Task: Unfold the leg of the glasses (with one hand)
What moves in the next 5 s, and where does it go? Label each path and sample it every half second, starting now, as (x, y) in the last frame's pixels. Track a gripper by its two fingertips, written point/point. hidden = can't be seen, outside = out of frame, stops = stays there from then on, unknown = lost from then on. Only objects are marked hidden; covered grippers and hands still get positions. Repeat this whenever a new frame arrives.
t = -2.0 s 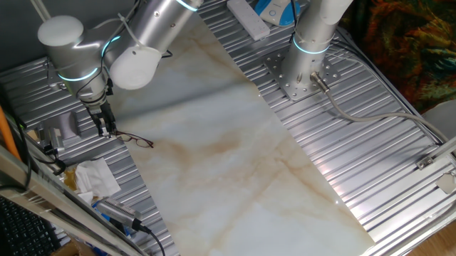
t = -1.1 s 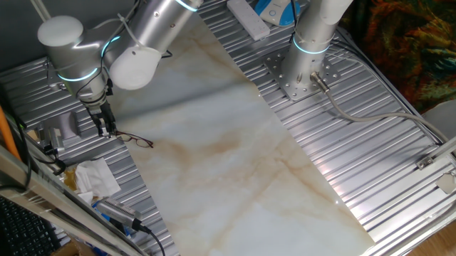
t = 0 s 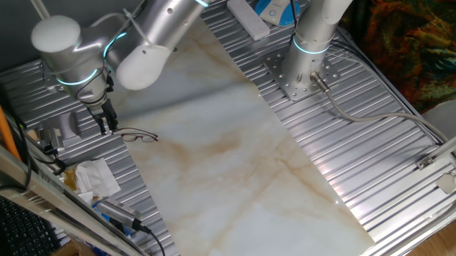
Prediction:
dark-framed glasses: (138, 136) (141, 134) (143, 132) (145, 130) (146, 127) (149, 123) (151, 121) stops
gripper: (116, 132)/(115, 131) (119, 130)/(118, 129) (119, 130)/(119, 129) (119, 125)/(118, 124) (119, 121)/(118, 120) (119, 116)/(119, 115) (118, 114)/(118, 113) (119, 111)/(119, 110) stops

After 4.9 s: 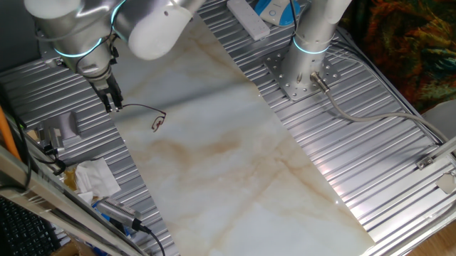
dark-framed glasses: (153, 118) (153, 120) (153, 122) (154, 123) (170, 136) (174, 139) stops
gripper: (120, 109)/(119, 108) (120, 111)/(120, 110) (120, 113)/(120, 112) (121, 113)/(121, 112) (121, 116)/(120, 111) (122, 118)/(120, 109) (122, 115)/(122, 115) (121, 118)/(121, 118) (124, 120)/(124, 120) (125, 122)/(125, 122) (129, 125)/(129, 125)

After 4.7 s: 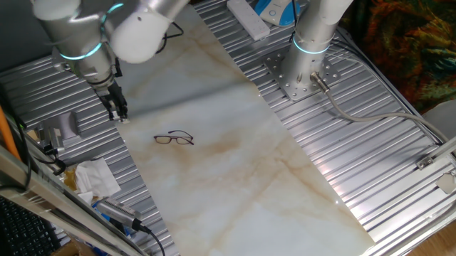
gripper: (126, 122)/(126, 122) (130, 126)/(130, 126) (131, 127)/(131, 127) (131, 126)/(131, 126) (131, 127)/(131, 127) (131, 127)/(131, 127) (131, 127)/(131, 127) (131, 127)/(131, 127) (131, 126)/(131, 126) (131, 127)/(131, 127) (135, 127)/(135, 127)

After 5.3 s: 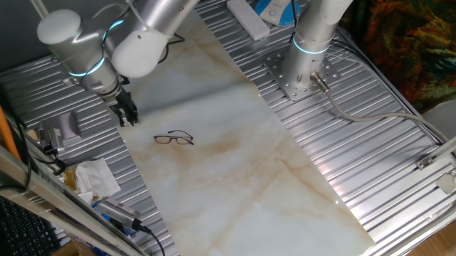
gripper: (138, 124)/(138, 124) (145, 126)/(145, 124) (149, 131)/(149, 129) (152, 130)/(152, 130) (156, 131)/(156, 131) (159, 130)/(159, 130) (161, 129)/(161, 129) (162, 128)/(162, 128) (164, 127)/(163, 126) stops

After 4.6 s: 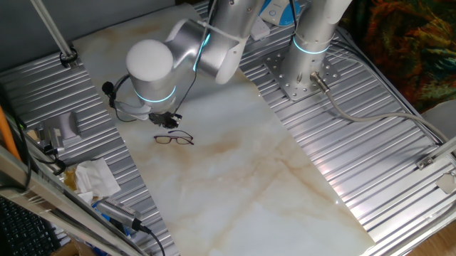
gripper: (167, 127)/(161, 125) (167, 127)/(161, 125) (167, 129)/(165, 129) (169, 130)/(165, 130) (172, 130)/(166, 131) (174, 132)/(169, 132) (175, 132)/(170, 133) (176, 132)/(170, 133) (176, 132)/(171, 134) (178, 131)/(169, 135) (176, 135)/(170, 137)

